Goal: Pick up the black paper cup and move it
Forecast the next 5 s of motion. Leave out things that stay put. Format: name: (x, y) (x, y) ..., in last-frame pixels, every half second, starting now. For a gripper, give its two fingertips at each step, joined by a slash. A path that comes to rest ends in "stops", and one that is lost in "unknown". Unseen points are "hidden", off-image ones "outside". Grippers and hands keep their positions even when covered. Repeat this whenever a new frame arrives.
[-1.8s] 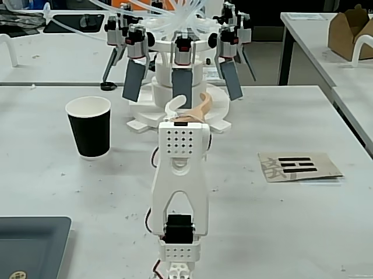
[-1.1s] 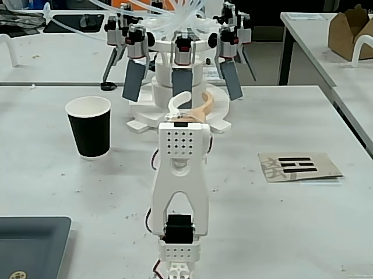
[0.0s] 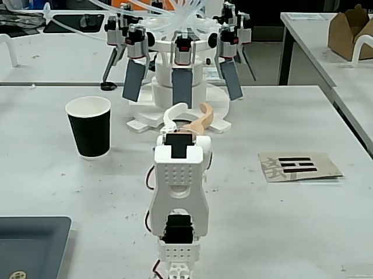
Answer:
robot gripper: (185, 106)/(202, 106) (159, 118)/(192, 115) (133, 131)/(182, 124) (100, 144)/(171, 124) (83, 146)/(160, 118) (76, 139)/(150, 109) (69, 136)/(140, 105) (64, 134)/(131, 104) (55, 133)/(120, 103) (54, 135)/(118, 108) (50, 133)/(112, 108)

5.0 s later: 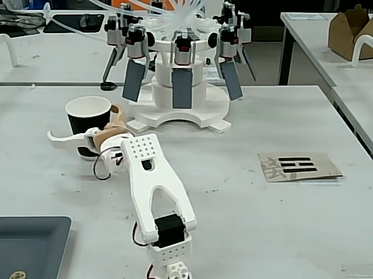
black paper cup: (90, 127) (90, 127) (90, 127) (90, 127) (90, 127) (97, 123) (104, 121) (112, 120) (121, 119) (132, 119) (146, 121)
robot gripper: (50, 133)/(112, 108) (48, 131)/(110, 108) (56, 125)/(110, 109) (62, 116)/(110, 105) (71, 112)/(110, 105) (80, 108)/(110, 105) (87, 107)/(118, 104) (94, 106)/(127, 102) (102, 106)/(136, 101) (113, 107)/(148, 102) (125, 109)/(162, 103)

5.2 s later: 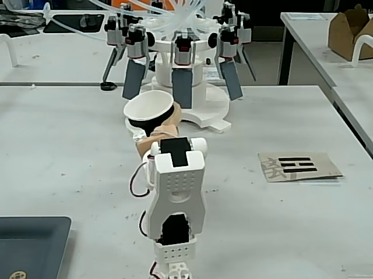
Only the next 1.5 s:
black paper cup: (154, 123) (172, 121) (180, 118) (181, 114)
robot gripper: (133, 111)/(171, 104) (151, 109)/(188, 104) (160, 106)/(196, 102) (164, 101)/(198, 98)

